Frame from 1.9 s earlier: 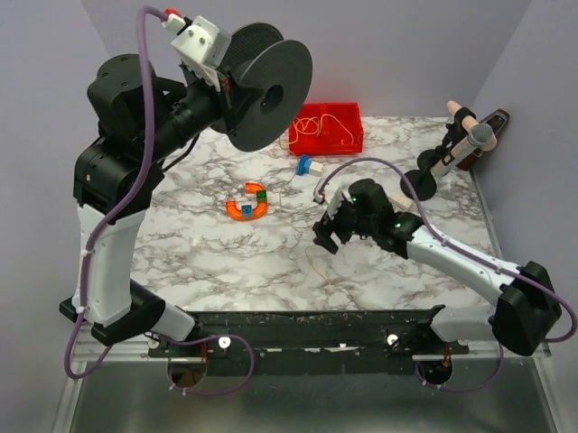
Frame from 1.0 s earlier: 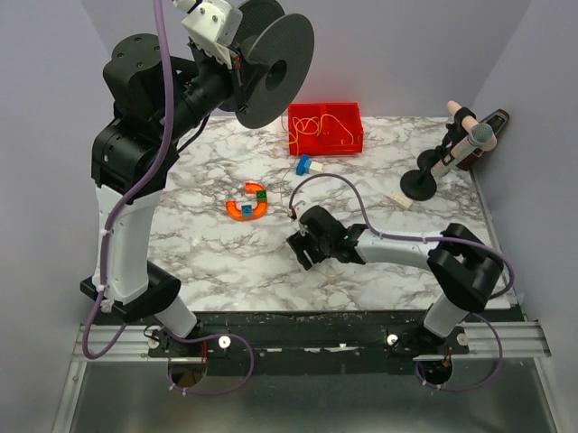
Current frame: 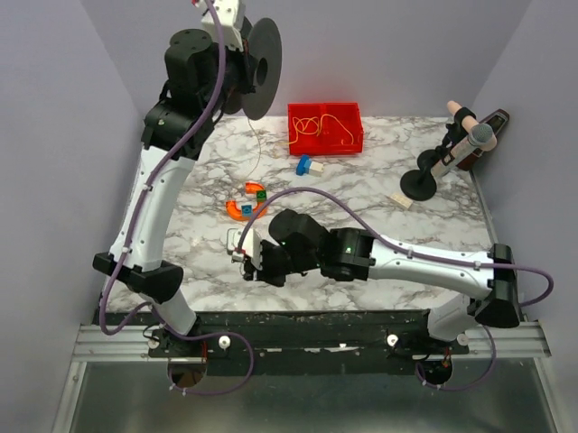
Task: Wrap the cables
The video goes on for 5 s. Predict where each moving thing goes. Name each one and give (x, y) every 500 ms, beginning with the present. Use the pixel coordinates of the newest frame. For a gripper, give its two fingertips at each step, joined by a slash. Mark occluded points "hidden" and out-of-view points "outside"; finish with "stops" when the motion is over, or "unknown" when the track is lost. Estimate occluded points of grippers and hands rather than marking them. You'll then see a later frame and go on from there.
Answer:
dark grey spool: (250, 69) (262, 134) (282, 136) (286, 162) (279, 187) (278, 192) (279, 187) (280, 186) (281, 190) (278, 194) (275, 198)
thin yellow cable: (252, 171) (263, 200) (286, 212) (294, 249) (296, 263) stops
robot's left gripper: (255, 58)/(255, 58) (274, 124)/(274, 124) (293, 127)/(293, 127) (288, 165)/(288, 165) (281, 196)/(281, 196) (279, 200)/(279, 200) (282, 196)/(282, 196) (284, 191)/(284, 191) (278, 202)/(278, 202) (275, 210)/(275, 210) (276, 213)/(276, 213)
robot's right gripper: (246, 274)/(246, 274) (261, 224)/(261, 224) (255, 253)/(255, 243) (302, 269)/(304, 224) (302, 205)/(304, 164) (298, 221)/(297, 188) (297, 216)/(300, 183) (304, 207)/(312, 169) (302, 205)/(307, 169) (301, 219)/(302, 183) (287, 225)/(291, 196)

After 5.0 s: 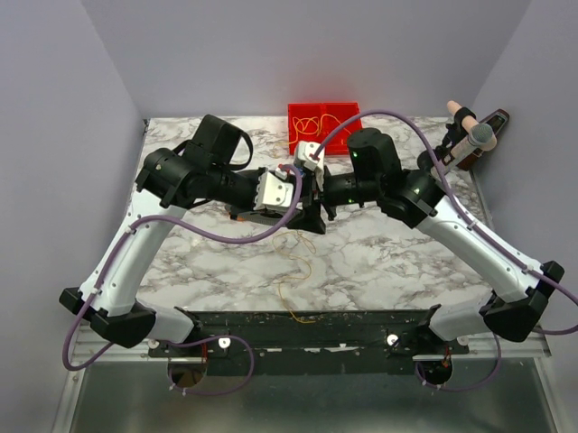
dark grey spool: (275, 198) (271, 200) (277, 202) (291, 200) (292, 185) (287, 175) (283, 172) (280, 171) (273, 175) (271, 173) (262, 116)
thin yellow cable: (296, 263) (296, 263) (297, 262) (300, 260) (300, 258) (299, 258) (296, 258) (295, 258) (293, 257) (290, 255) (273, 241)
robot's left gripper: (276, 213)/(276, 213) (276, 214)/(276, 214) (278, 209)/(278, 209) (279, 166)/(296, 197) (248, 158)/(281, 160) (252, 176)/(283, 170) (257, 172)/(268, 168) (264, 166)/(264, 166) (256, 168)/(256, 168) (253, 167)/(253, 167) (240, 103)/(240, 103)
robot's right gripper: (288, 225)/(291, 196) (285, 218)/(287, 206) (287, 214)/(287, 213) (295, 211)/(295, 211) (296, 198)/(296, 197) (286, 187)/(286, 187) (278, 186)/(278, 186) (276, 186)/(276, 185) (251, 204)/(266, 180) (271, 204)/(286, 176) (306, 212)/(321, 191)

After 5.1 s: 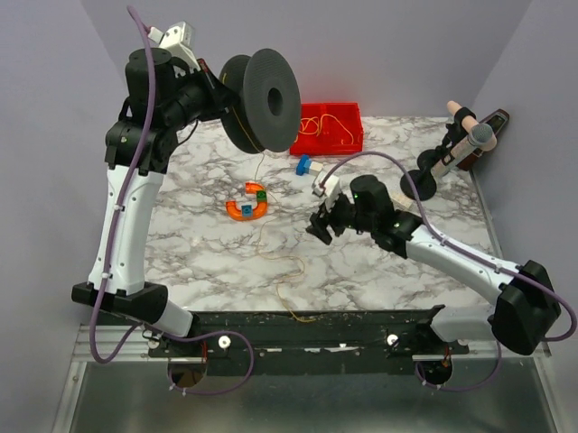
dark grey spool: (259, 101) (258, 102) (257, 100) (257, 106) (254, 150) (253, 207) (265, 220) (277, 189) (271, 160) (257, 110) (244, 70)
thin yellow cable: (269, 238) (262, 235) (260, 233) (269, 219) (305, 145) (320, 138) (317, 143) (297, 129) (278, 162) (253, 200) (262, 180)
robot's left gripper: (237, 94)/(237, 94) (235, 93)/(235, 93) (235, 91)/(235, 91) (234, 95)/(234, 95) (237, 128)/(237, 128) (243, 195)/(243, 195) (262, 209)/(262, 209) (272, 175)/(272, 175) (258, 152)/(258, 152) (239, 99)/(239, 99) (223, 61)/(223, 61)
robot's right gripper: (306, 230)/(318, 208) (292, 265)/(298, 243) (282, 271)/(286, 249) (301, 237)/(301, 237) (357, 160)/(357, 160) (402, 81)/(402, 81) (382, 52)/(382, 52) (313, 87)/(313, 87) (299, 130)/(299, 130) (261, 208)/(261, 208) (280, 241)/(280, 241)

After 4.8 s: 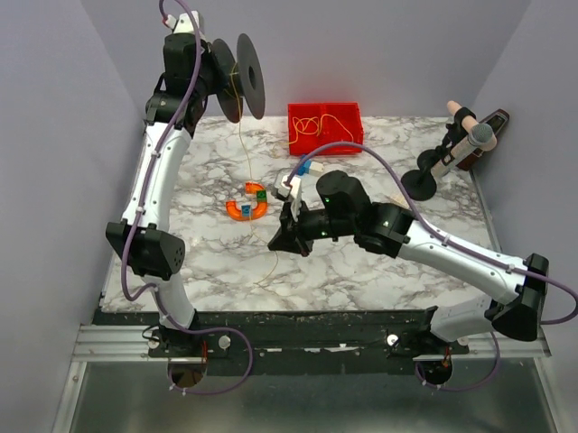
dark grey spool: (238, 78) (253, 59) (261, 110) (260, 191) (266, 187) (270, 151) (262, 109) (266, 93) (269, 92) (266, 80) (267, 75)
thin yellow cable: (251, 185) (279, 174) (295, 153) (302, 163) (305, 156) (276, 175) (266, 166) (268, 150) (270, 138) (264, 132) (265, 129)
robot's left gripper: (221, 71)/(221, 71) (228, 51)/(228, 51) (236, 87)/(237, 87) (249, 182)/(249, 182) (266, 177)/(267, 177) (257, 134)/(257, 134) (244, 95)/(244, 95) (248, 88)/(248, 88) (248, 82)/(248, 82) (241, 69)/(241, 69) (240, 63)/(240, 63)
robot's right gripper: (269, 245)/(269, 245) (299, 226)/(299, 226) (332, 176)/(332, 176) (352, 120)/(352, 120) (327, 126)/(327, 126) (291, 162)/(291, 162) (266, 186)/(266, 186) (264, 182)/(264, 182) (271, 201)/(277, 189) (288, 231)/(297, 196) (280, 207)/(291, 181)

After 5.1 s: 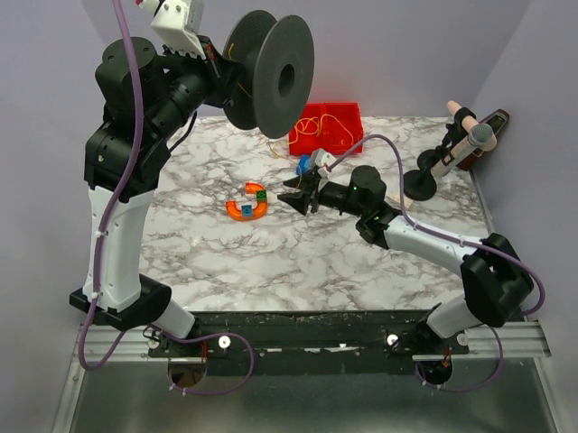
dark grey spool: (267, 74) (277, 100) (276, 178) (290, 182) (292, 167) (285, 132) (292, 119) (303, 122) (309, 125) (319, 148) (317, 166)
thin yellow cable: (266, 128) (279, 127) (303, 161) (306, 166) (309, 158) (292, 147) (291, 130) (293, 131) (297, 133) (307, 152) (305, 166)
robot's left gripper: (242, 64)/(242, 64) (251, 72)/(251, 72) (264, 171)/(264, 171) (282, 177)/(282, 178) (270, 159)/(270, 159) (265, 127)/(265, 127) (279, 119)/(279, 119) (281, 114)/(281, 114) (286, 118)/(286, 118) (295, 141)/(295, 141) (289, 163)/(289, 163)
robot's right gripper: (279, 196)/(284, 183) (294, 175)/(294, 175) (344, 129)/(344, 129) (311, 137)/(311, 137) (318, 153)/(318, 153) (283, 173)/(283, 173) (276, 167)/(276, 167) (299, 182)/(301, 181) (320, 177)/(320, 177) (342, 181)/(342, 181) (345, 193)/(345, 193)

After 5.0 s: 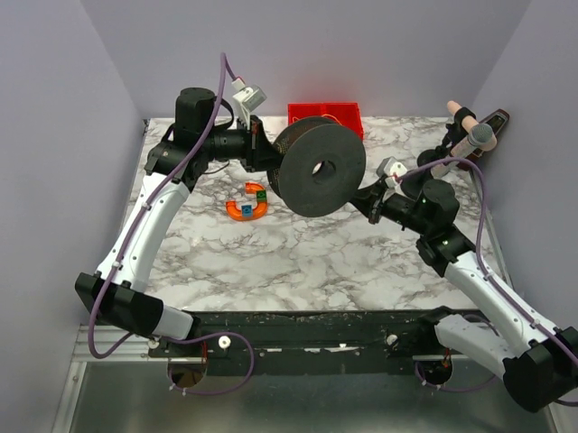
dark grey spool: (317, 166) (315, 185) (313, 190) (312, 196) (311, 205) (311, 199) (314, 192) (317, 191) (319, 212) (312, 208) (303, 183)
thin yellow cable: (305, 166) (303, 182) (302, 187) (302, 192) (302, 201) (303, 197) (306, 191) (309, 189) (312, 208) (310, 210) (310, 192)
robot's left gripper: (289, 162)/(289, 163) (286, 187)/(286, 187) (283, 190)/(283, 190) (283, 194)/(283, 194) (281, 203)/(281, 203) (282, 202)/(282, 202) (286, 194)/(286, 194) (288, 198)/(288, 198) (290, 208)/(290, 208) (285, 201)/(285, 201) (281, 189)/(281, 189)
robot's right gripper: (345, 193)/(345, 193) (344, 208)/(344, 208) (337, 215)/(337, 215) (338, 224)/(338, 224) (337, 231)/(337, 231) (337, 230)/(337, 230) (340, 212)/(340, 212) (344, 204)/(344, 204) (340, 213)/(340, 213) (333, 213)/(333, 213) (324, 187)/(324, 187)

